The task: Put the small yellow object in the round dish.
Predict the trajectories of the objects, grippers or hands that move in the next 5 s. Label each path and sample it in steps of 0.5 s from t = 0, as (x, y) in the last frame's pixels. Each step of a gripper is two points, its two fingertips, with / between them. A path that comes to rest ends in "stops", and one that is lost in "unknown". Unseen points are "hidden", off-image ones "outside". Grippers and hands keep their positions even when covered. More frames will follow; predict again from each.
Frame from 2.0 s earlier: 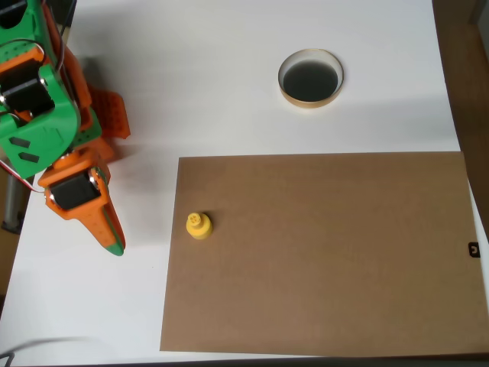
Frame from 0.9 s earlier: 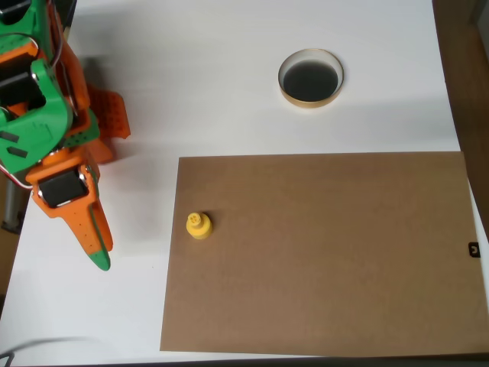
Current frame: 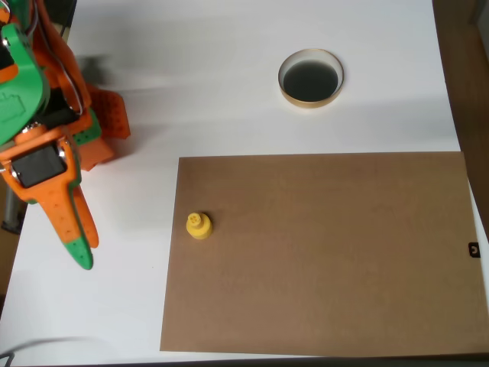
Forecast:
small yellow peg: (199, 226) (199, 226) (199, 226) (199, 226) (199, 226) (199, 226) (200, 225) (197, 219) (201, 189) (210, 147) (236, 120)
gripper: (95, 251)/(91, 273) (140, 240)/(161, 266) (167, 213)/(199, 233) (173, 217)/(207, 237) (186, 212)/(221, 230) (190, 218)/(223, 236) (191, 222)/(208, 232) (191, 219)/(203, 226) (199, 192)/(213, 194) (202, 153)/(217, 149) (230, 129)/(244, 124)

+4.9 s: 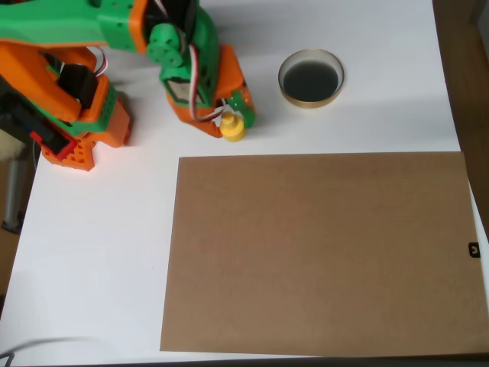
small yellow peg: (231, 127) (255, 99) (284, 85) (313, 70) (316, 57) (316, 66) stops
gripper: (223, 136)/(238, 131) (244, 105)/(257, 98) (277, 88)/(289, 80) (302, 82)/(314, 74) (305, 68)/(317, 60) (298, 70)/(323, 54) (287, 73)/(314, 53) (230, 100)/(265, 76) (189, 138)/(230, 121) (171, 180)/(208, 176) (154, 235)/(172, 253)

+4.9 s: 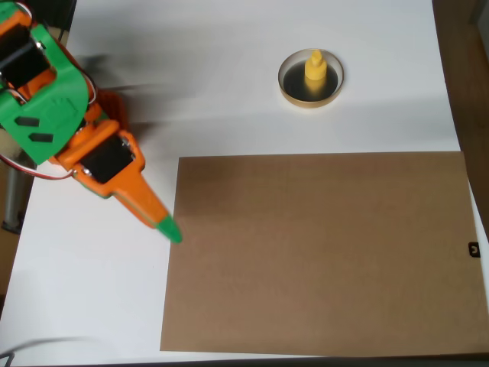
gripper: (158, 228)/(181, 242) (143, 241)/(151, 261) (125, 254)/(124, 277) (125, 254)/(126, 261) (119, 251)/(120, 251) (113, 256)/(113, 256) (109, 257)/(109, 257) stops

